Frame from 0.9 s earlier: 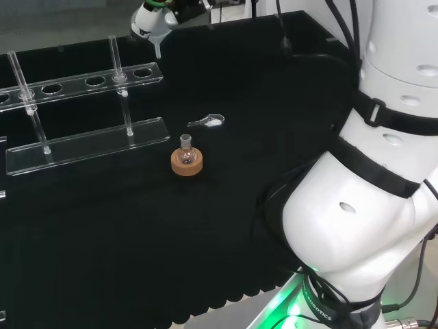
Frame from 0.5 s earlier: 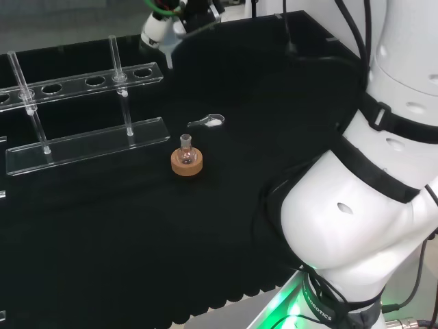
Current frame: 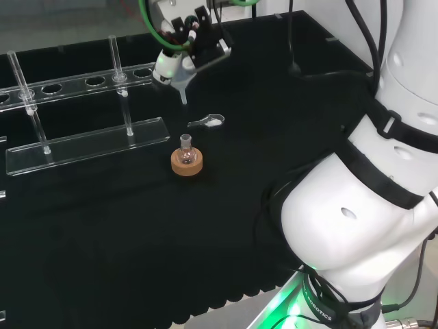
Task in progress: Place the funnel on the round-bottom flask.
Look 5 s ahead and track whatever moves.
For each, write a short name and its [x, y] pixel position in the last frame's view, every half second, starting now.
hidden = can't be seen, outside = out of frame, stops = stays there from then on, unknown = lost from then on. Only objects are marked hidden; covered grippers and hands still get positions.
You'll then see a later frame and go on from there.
translucent plastic funnel: [179, 77] [178, 95] [179, 101] [181, 106] [183, 110] [182, 112] [176, 117] [175, 120] [179, 120] [179, 125] [187, 125]
robot's hand: [178, 70] [176, 88] [177, 97] [182, 98] [181, 103] [182, 103] [179, 105] [170, 113] [179, 114] [177, 121] [185, 120]

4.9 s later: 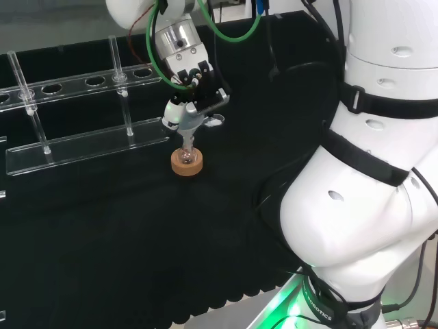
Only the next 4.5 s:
robot's hand: [185, 120] [184, 120] [185, 121] [184, 122] [179, 120] [182, 121] [182, 120] [176, 120] [170, 115] [156, 101]

